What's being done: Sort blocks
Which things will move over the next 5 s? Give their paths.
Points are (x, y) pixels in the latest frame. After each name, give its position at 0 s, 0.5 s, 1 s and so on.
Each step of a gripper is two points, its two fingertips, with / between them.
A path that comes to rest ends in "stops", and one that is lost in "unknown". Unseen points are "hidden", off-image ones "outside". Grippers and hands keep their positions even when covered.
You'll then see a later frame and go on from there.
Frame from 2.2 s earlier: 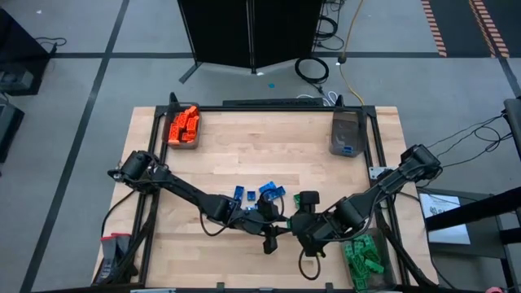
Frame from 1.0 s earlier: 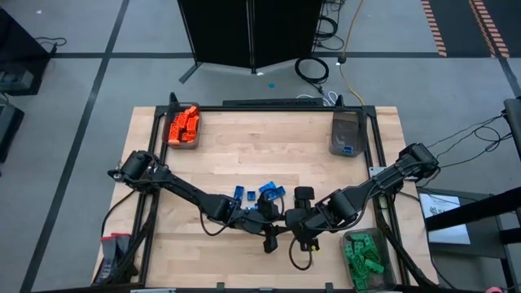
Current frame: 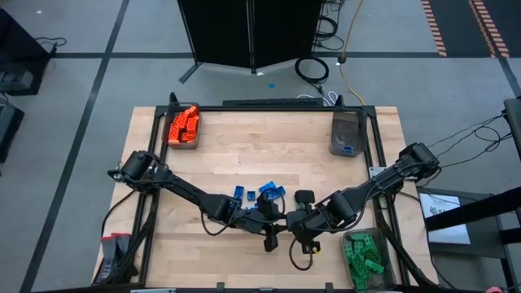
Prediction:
robot's left gripper: (289, 220)/(291, 228) (290, 219)/(291, 227) (289, 219)/(291, 227) (290, 219)/(291, 227) (291, 219)/(292, 227) (290, 219)/(292, 227) (290, 221)/(292, 235) (276, 221)/(278, 238) (274, 223)/(276, 240) (275, 213)/(281, 228) (282, 186)/(291, 199)
robot's right gripper: (295, 225)/(294, 222) (295, 224)/(295, 220) (298, 230)/(297, 214) (294, 228)/(293, 210) (294, 229)/(293, 212) (294, 224)/(294, 216) (295, 225)/(294, 217) (313, 231)/(312, 223) (367, 262)/(369, 254) (368, 261)/(374, 243) (367, 258)/(374, 240)

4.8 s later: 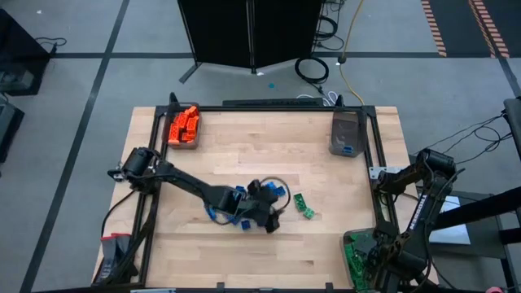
long green block: (300, 202) (300, 202) (300, 202) hidden (300, 202) (301, 203) (306, 201) (310, 197) stops
robot's left gripper: (277, 197)/(284, 212) (295, 171)/(303, 183) (313, 174)/(311, 191) (307, 197)/(299, 210) (306, 198)/(295, 209) (303, 201)/(295, 210) (302, 201)/(300, 207) (316, 189)/(314, 197) stops
robot's right gripper: (367, 258)/(374, 239) (364, 257)/(370, 239) (362, 257)/(370, 239) (361, 259)/(369, 242) (361, 259)/(369, 242) (360, 260)/(369, 243) (348, 253)/(357, 238) (319, 224)/(331, 210) (323, 199)/(333, 183) (317, 207)/(325, 187) (312, 202)/(320, 185)

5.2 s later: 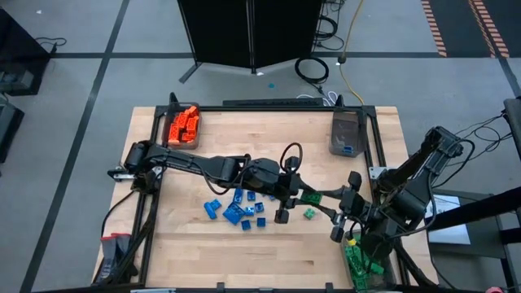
robot's left gripper: (316, 192)/(314, 201) (314, 192)/(312, 203) (299, 189)/(294, 212) (290, 192)/(285, 214) (303, 192)/(301, 214) (312, 203)/(310, 224) (317, 206)/(312, 225) (312, 204)/(308, 218) (311, 209)/(310, 215) (319, 209)/(319, 215) (318, 217)/(318, 222)
robot's right gripper: (313, 201)/(317, 191) (314, 200)/(317, 192) (314, 198)/(318, 190) (368, 260)/(370, 252) (377, 263)/(382, 250) (376, 260)/(384, 241) (375, 260)/(382, 242) (374, 259)/(383, 242) (362, 248)/(372, 232) (337, 230)/(346, 212) (321, 223)/(325, 201)

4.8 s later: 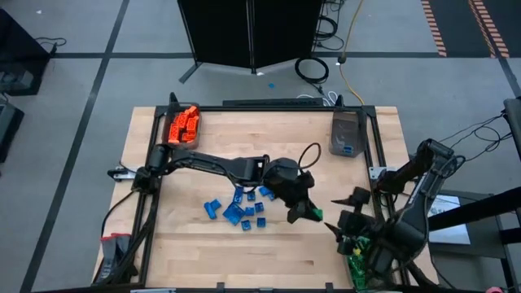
small green block: (317, 214) (320, 219) (319, 227) (319, 225) (321, 230) (322, 232) hidden hidden hidden hidden hidden
robot's left gripper: (319, 214)/(319, 219) (322, 218)/(321, 223) (321, 228)/(319, 232) (321, 226)/(319, 230) (317, 225)/(314, 234) (290, 214)/(290, 228) (288, 197)/(290, 214) (281, 178)/(287, 194) (276, 182)/(282, 198) (276, 189)/(277, 195) (302, 182)/(304, 188)
robot's right gripper: (326, 221)/(333, 201) (315, 232)/(317, 208) (315, 229)/(317, 210) (316, 225)/(317, 218) (317, 226)/(318, 220) (345, 242)/(345, 236) (374, 262)/(376, 256) (375, 265)/(378, 250) (375, 263)/(379, 249) (374, 262)/(379, 248) (343, 238)/(352, 226)

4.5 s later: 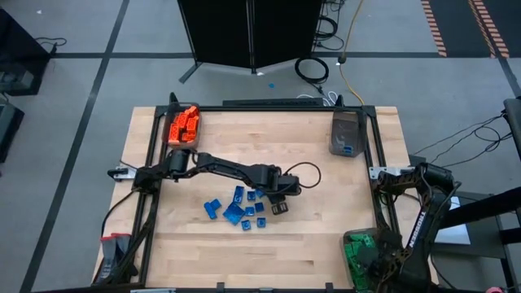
long blue block: hidden hidden (309, 159) (305, 144) (302, 127) (307, 130) (311, 139) (311, 133) stops
robot's left gripper: (276, 189)/(277, 195) (302, 182)/(304, 188) (315, 150)/(318, 157) (309, 132)/(313, 137) (300, 110)/(305, 112) (312, 123)/(316, 126) (313, 127)/(318, 132) (313, 122)/(318, 128) (316, 126)/(320, 132) (315, 126)/(320, 132) (316, 128)/(321, 136)
robot's right gripper: (374, 262)/(379, 248) (343, 238)/(352, 226) (320, 213)/(328, 200) (316, 170)/(329, 156) (320, 158)/(334, 144) (312, 159)/(324, 142) (311, 155)/(323, 138) (309, 151)/(321, 134) (306, 148)/(318, 133) (310, 143)/(315, 136) (310, 144)/(315, 137)

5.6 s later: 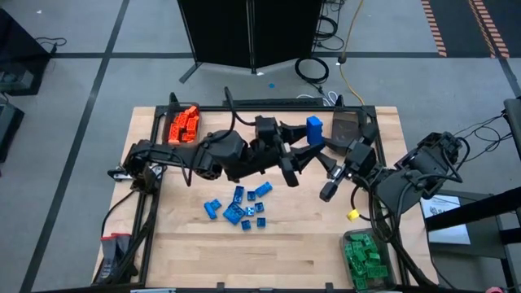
long blue block: (314, 132) (330, 116) hidden hidden hidden hidden (347, 143) stops
robot's left gripper: (317, 130)/(326, 147) (312, 131)/(322, 151) (260, 120)/(270, 142) (232, 115)/(244, 135) (226, 110)/(238, 129) (221, 112)/(233, 131) (224, 153)/(233, 170) (205, 202)/(213, 217) (213, 208)/(209, 225) (214, 207)/(210, 220) (213, 210)/(212, 215)
robot's right gripper: (312, 142)/(317, 136) (320, 134)/(326, 128) (333, 119)/(339, 115) (353, 125)/(358, 125) (344, 134)/(349, 135) (344, 135)/(353, 137) (321, 122)/(329, 118) stops

